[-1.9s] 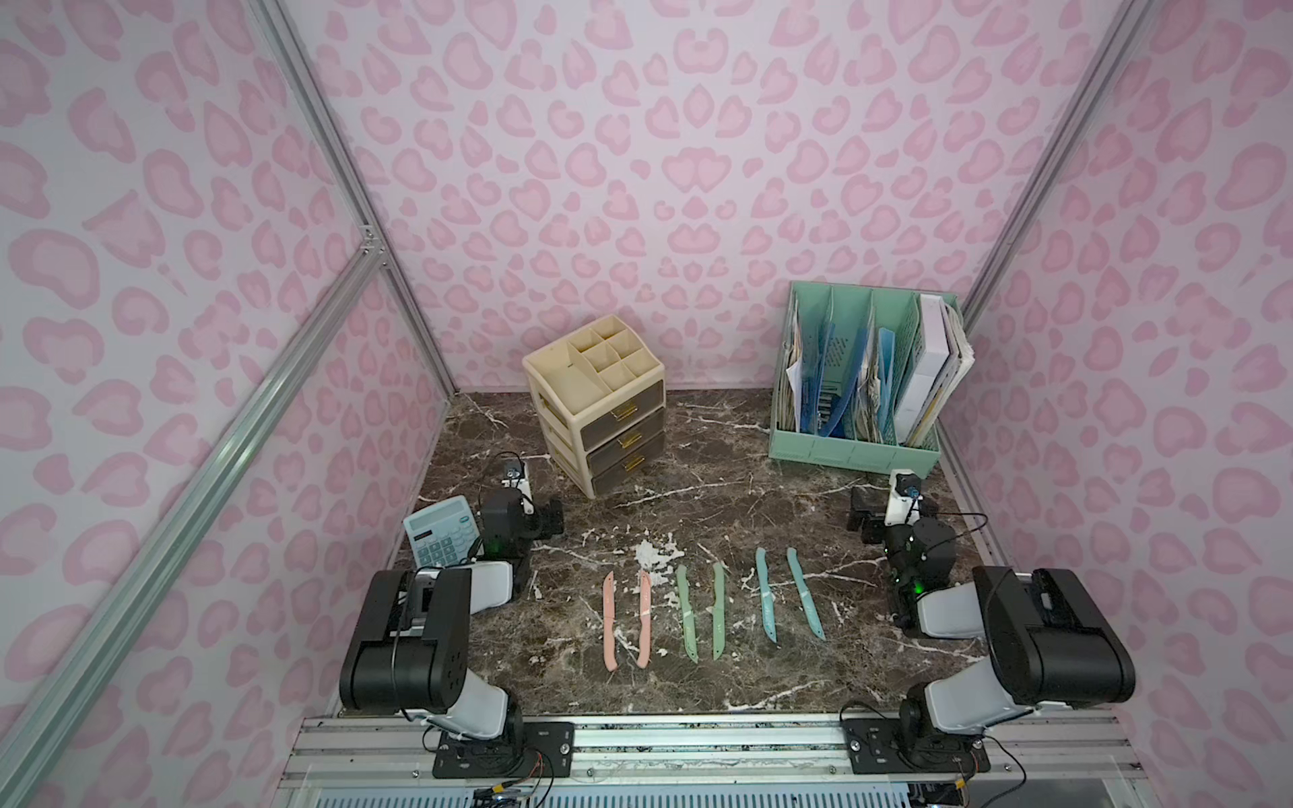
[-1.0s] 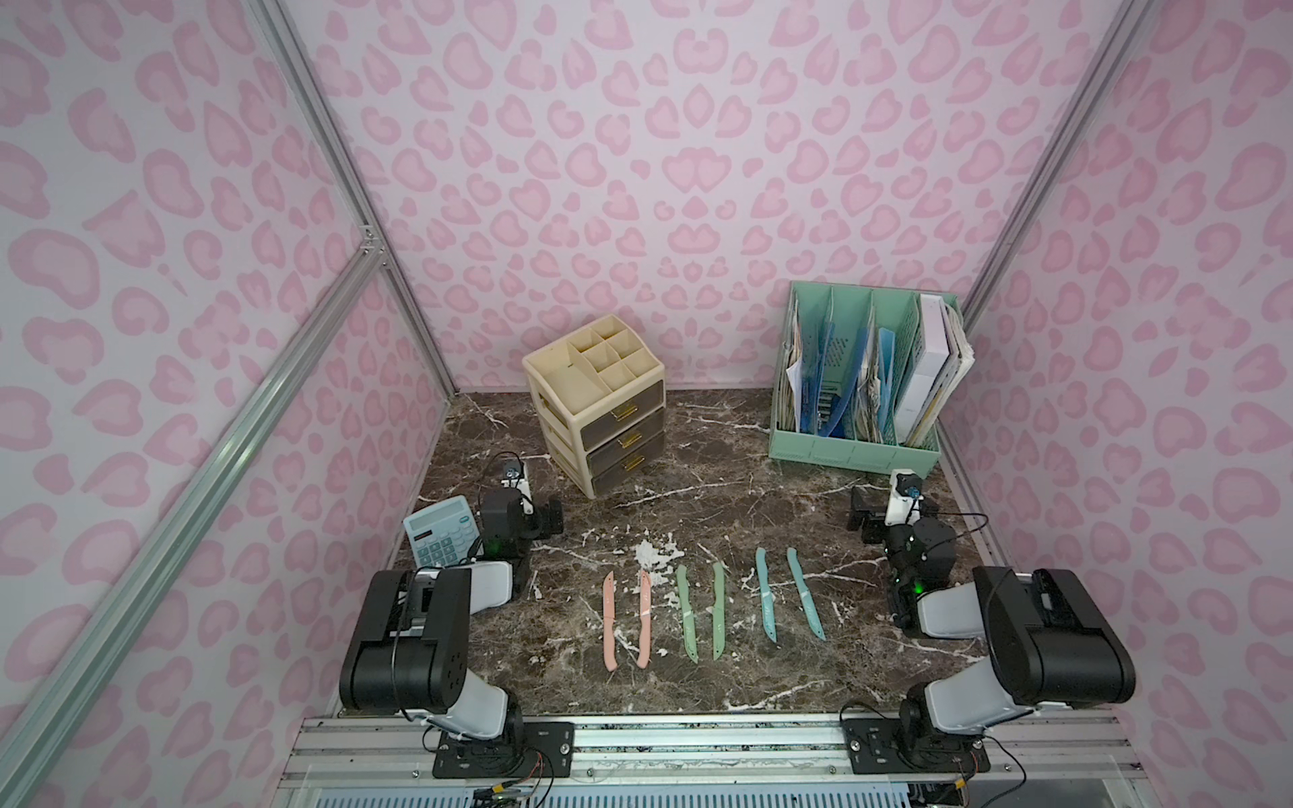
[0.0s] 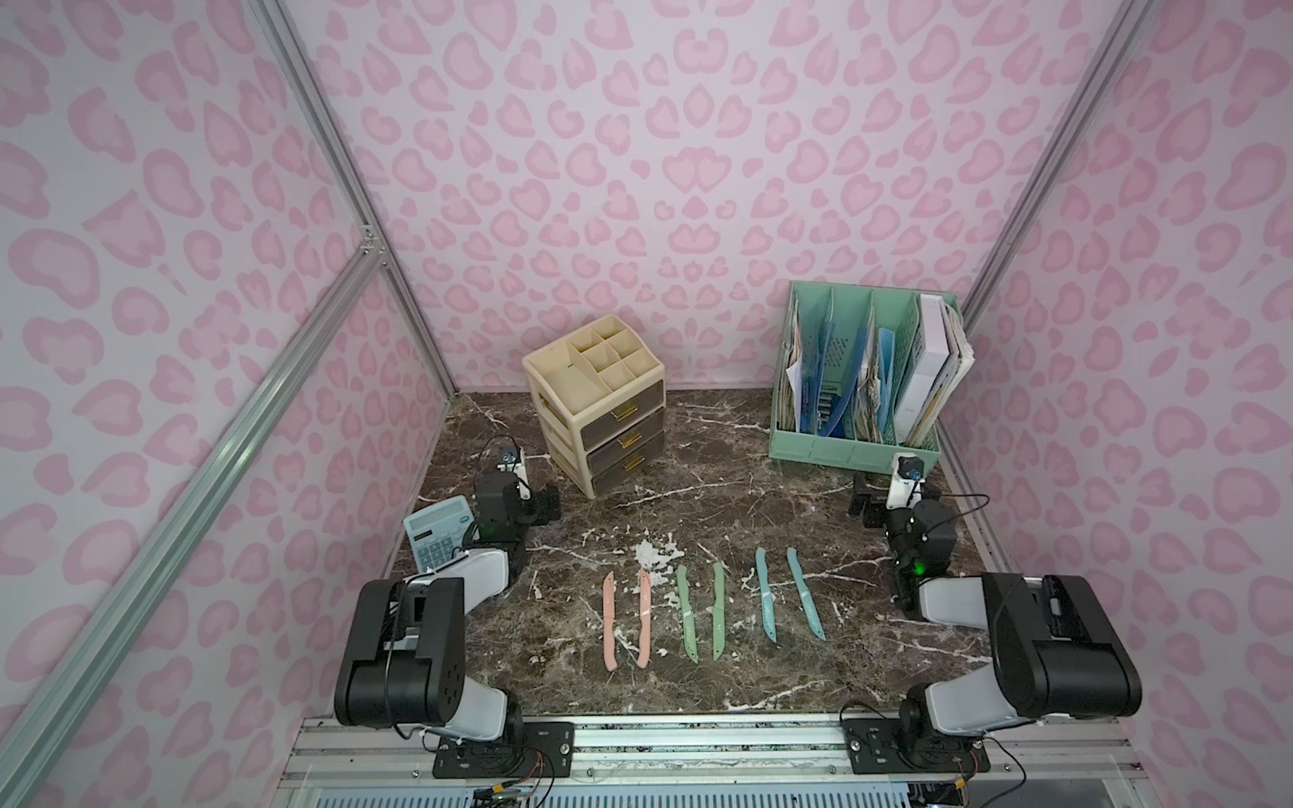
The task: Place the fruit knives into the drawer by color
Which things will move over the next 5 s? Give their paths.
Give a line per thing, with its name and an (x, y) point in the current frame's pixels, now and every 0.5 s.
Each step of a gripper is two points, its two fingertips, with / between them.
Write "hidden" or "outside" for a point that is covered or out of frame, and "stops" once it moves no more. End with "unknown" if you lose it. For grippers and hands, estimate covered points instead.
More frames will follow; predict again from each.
robot's left gripper: (504, 488)/(552, 485) (483, 485)/(536, 475) (466, 491)/(523, 473) (500, 455)/(552, 429) (524, 429)/(558, 394) (541, 430)/(565, 400) (546, 425)/(567, 398) stops
robot's right gripper: (856, 475)/(909, 475) (817, 436)/(872, 432) (739, 387)/(792, 383) (686, 388)/(720, 403) (661, 386)/(673, 408) (644, 389)/(650, 408) (635, 399)/(640, 417) (628, 399)/(632, 412) stops

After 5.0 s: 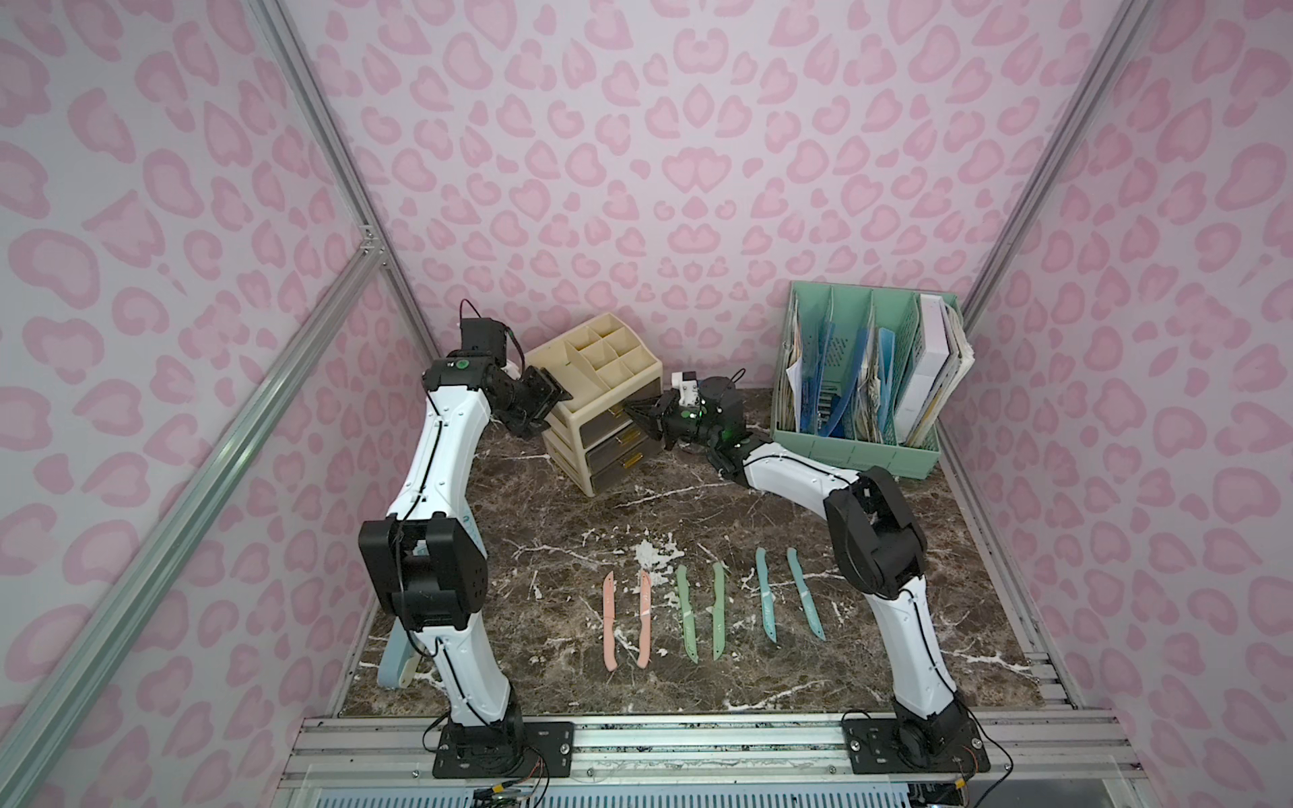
translucent grey drawer with gold handle: (604, 392) (610, 398) (612, 394) (613, 396) (616, 398) (617, 399) (621, 407) (628, 418) (637, 428) stops
robot's left gripper: (549, 423)/(570, 396) (555, 416)/(571, 397) (558, 406)/(566, 396) (559, 403)/(566, 396) (563, 387)/(572, 378) stops
robot's right gripper: (624, 406)/(625, 410) (629, 411)/(630, 415) (638, 412)/(639, 416) (642, 415)/(643, 418) (643, 414)/(643, 418) (643, 417)/(644, 421) (646, 422)/(646, 427) (655, 435)/(656, 439) (664, 445)/(665, 449) (667, 448)/(669, 457) (684, 442)/(689, 457)

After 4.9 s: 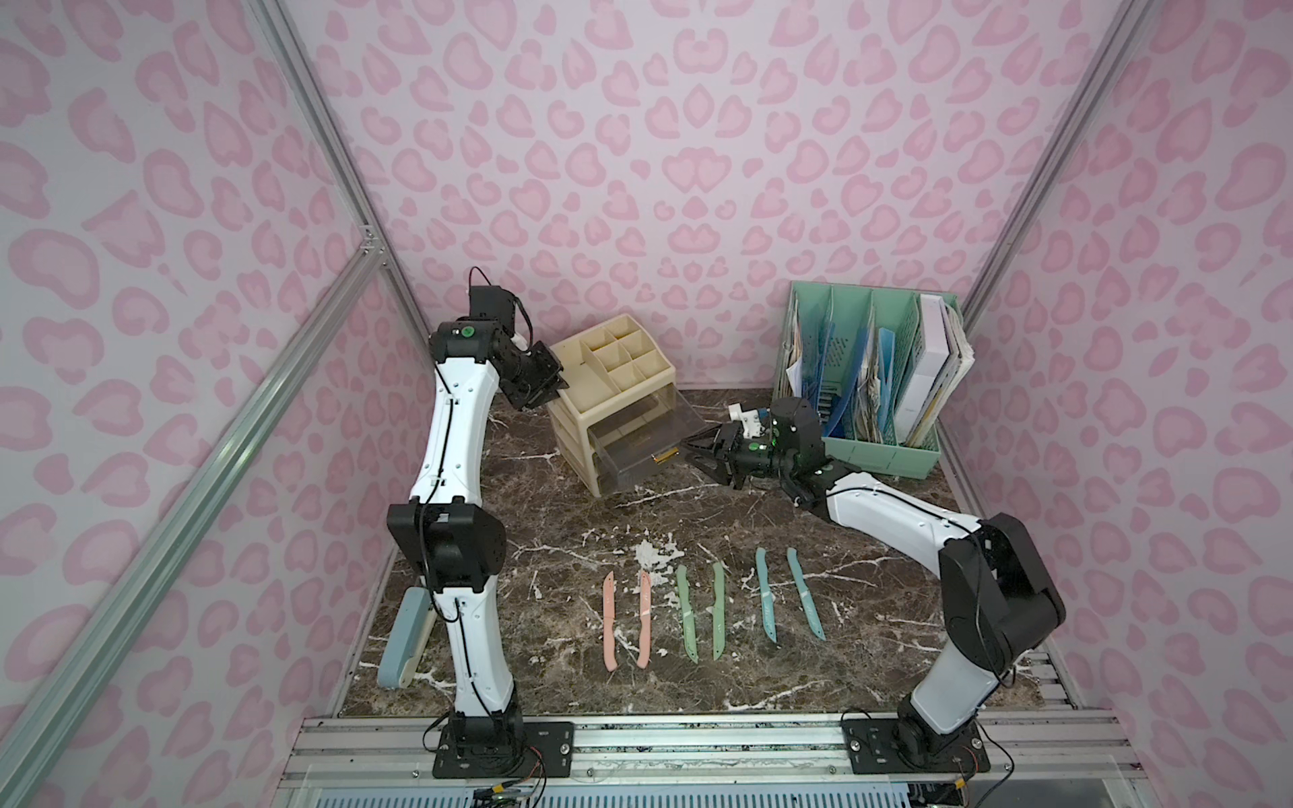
blue fruit knife: (806, 594) (806, 594) (806, 594) (806, 594) (806, 594) (806, 593) (805, 589) (802, 581) (792, 565) (775, 528) (746, 485)
robot's left gripper: (559, 392)/(567, 384) (541, 398)/(568, 374) (540, 448)/(577, 418) (545, 510)/(592, 478) (559, 542)/(604, 511) (563, 543)/(607, 511) (565, 542)/(609, 510) (567, 539)/(611, 507) (569, 535)/(612, 503) (570, 515)/(613, 483) (572, 484)/(615, 453)
robot's right gripper: (680, 442)/(685, 457) (716, 462)/(726, 477) (748, 509)/(773, 521) (773, 562)/(806, 567) (787, 582)/(814, 585) (794, 582)/(813, 583) (794, 572)/(802, 572) (792, 563)/(801, 563) (783, 546)/(792, 546) (768, 506)/(776, 508) (744, 458)/(750, 461)

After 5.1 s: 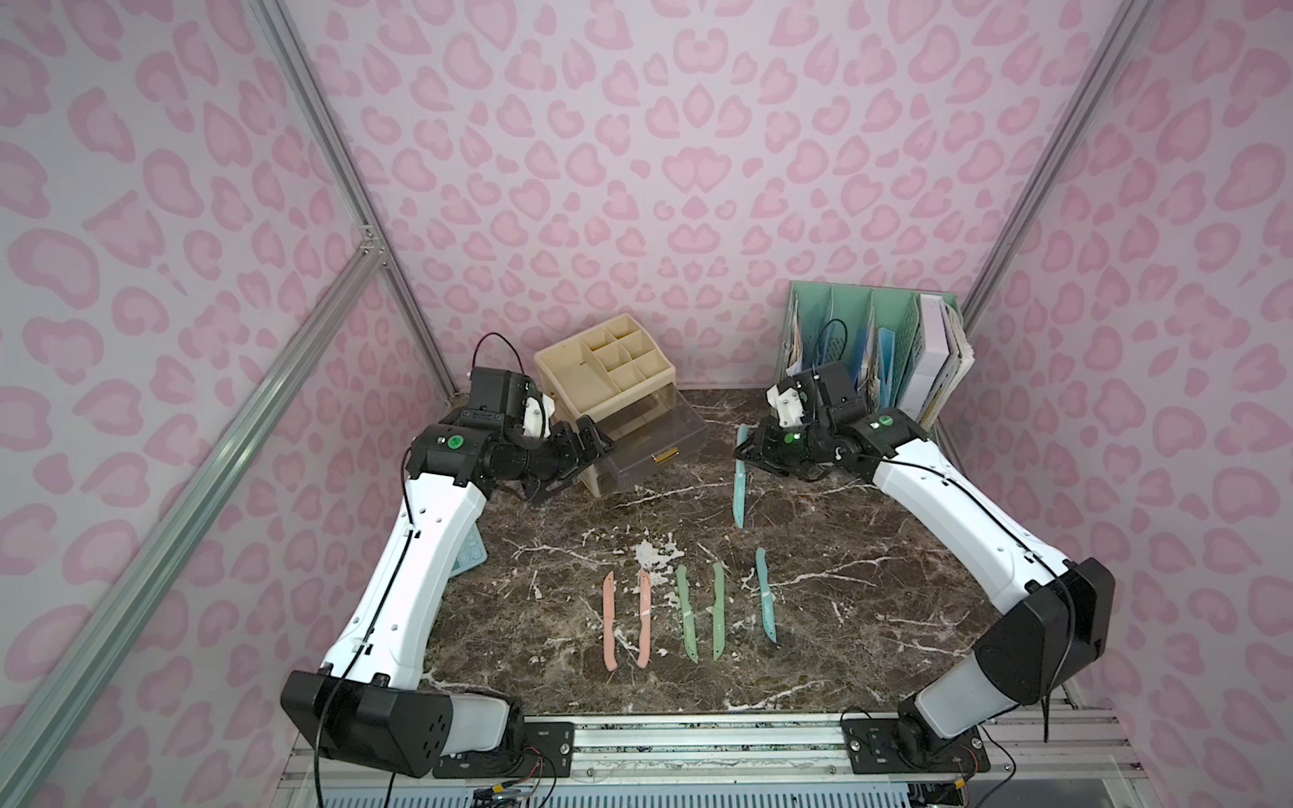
blue fruit knife: (739, 477) (697, 438) (665, 423) (655, 418) (653, 420) (650, 424) (646, 430) stops
robot's left gripper: (573, 479)/(616, 448) (574, 464)/(616, 433) (572, 460)/(614, 428) (571, 459)/(612, 426) (568, 459)/(609, 426) (564, 458)/(605, 425) (563, 458)/(603, 425) (564, 459)/(604, 425) (572, 479)/(611, 446) (586, 515)/(627, 484) (610, 551)/(652, 524)
robot's right gripper: (736, 454)/(743, 457) (696, 417)/(700, 422) (668, 401)/(670, 408) (663, 395)/(665, 403) (659, 396)/(662, 403) (657, 407)/(660, 414) (652, 400)/(658, 415) (659, 395)/(665, 408) (683, 439)/(698, 455) (712, 502)/(738, 516) (736, 550)/(766, 556)

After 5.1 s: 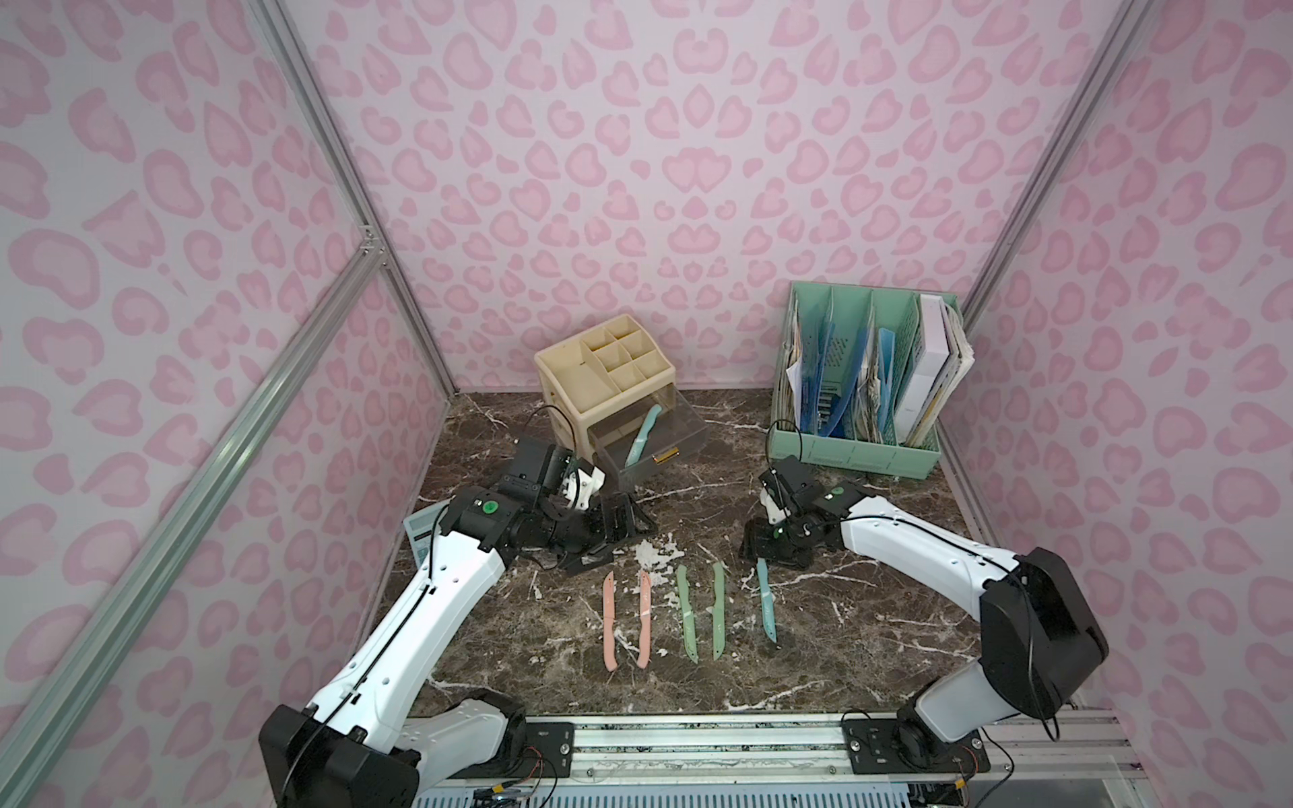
blue fruit knife: (766, 596) (766, 596) (766, 596) (769, 588) (759, 559) (733, 509) (693, 454) (673, 434) (663, 436) (654, 437) (648, 439)
robot's left gripper: (615, 557)/(657, 530) (630, 569)/(672, 545) (634, 563)/(675, 540) (636, 557)/(677, 533) (642, 528)/(684, 506) (620, 492)/(659, 466) (614, 467)/(653, 439) (608, 449)/(646, 420) (604, 442)/(644, 415) stops
robot's right gripper: (739, 556)/(769, 561) (751, 582)/(780, 583) (753, 580)/(772, 579) (762, 577)/(767, 577) (753, 546)/(760, 545) (724, 487)/(732, 487) (688, 437)/(695, 438) (672, 414)/(678, 418) (663, 403)/(666, 409) (659, 408)/(662, 414) (649, 409)/(657, 421)

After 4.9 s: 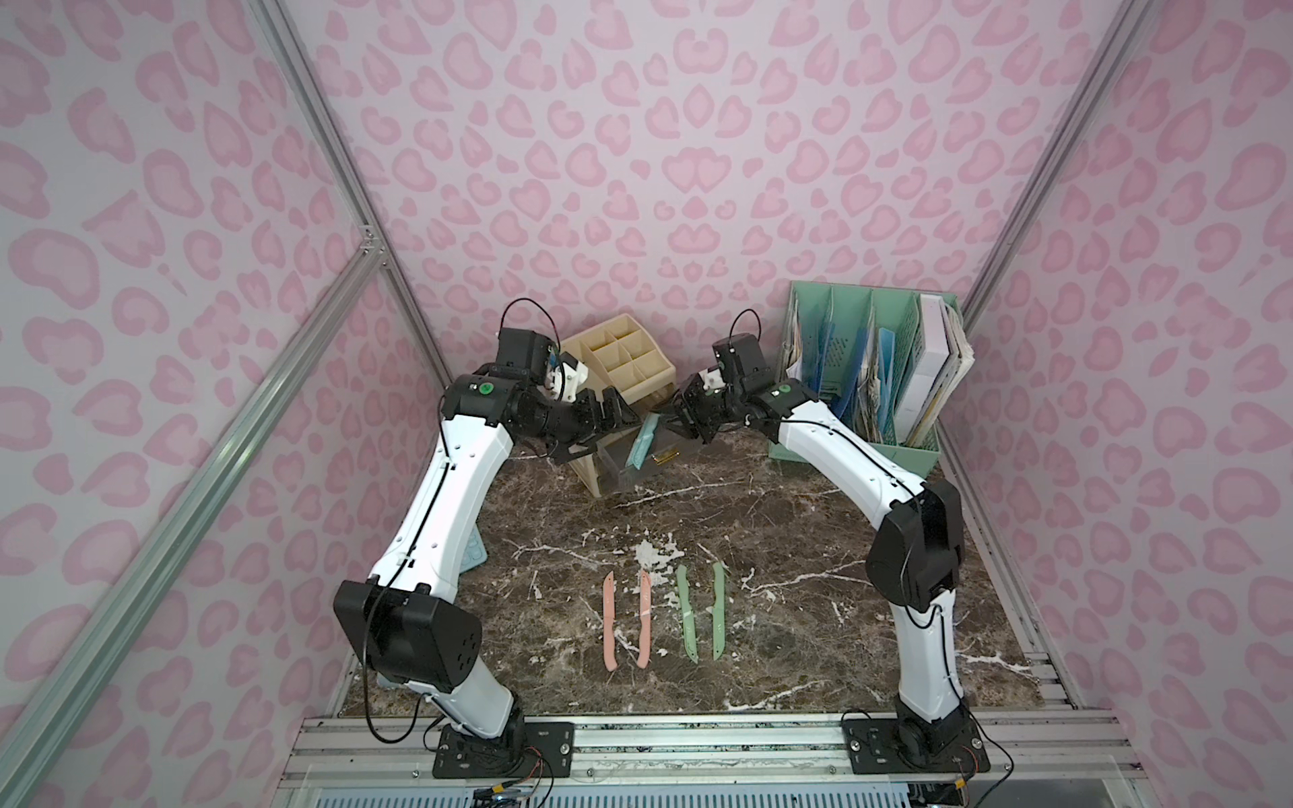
translucent grey drawer with gold handle: (644, 434) (644, 434) (644, 434) (644, 434) (644, 434) (644, 434) (644, 434) (640, 429) (631, 419) (619, 407) (613, 401)
blue fruit knife: (640, 436) (640, 435) (642, 434) (642, 434) (642, 434) (642, 434) (642, 434) (638, 429) (629, 425) (619, 417) (613, 413)
blue fruit knife: (646, 438) (652, 443) (653, 446) (656, 444) (659, 442) (659, 442) (659, 442) (656, 437) (647, 427) (634, 417) (627, 411)
robot's left gripper: (598, 446)/(639, 421) (597, 448)/(638, 423) (595, 451)/(636, 427) (564, 437)/(601, 411) (565, 411)/(590, 393) (562, 420)/(586, 404) stops
robot's right gripper: (651, 410)/(658, 422) (645, 398)/(653, 410) (656, 410)/(663, 418) (684, 458)/(686, 460) (695, 459)/(696, 460) (693, 455)/(694, 456) (689, 457)/(689, 458) (675, 450)/(676, 451) (662, 436)/(663, 437) (649, 430)/(650, 430) (642, 425)/(643, 426)

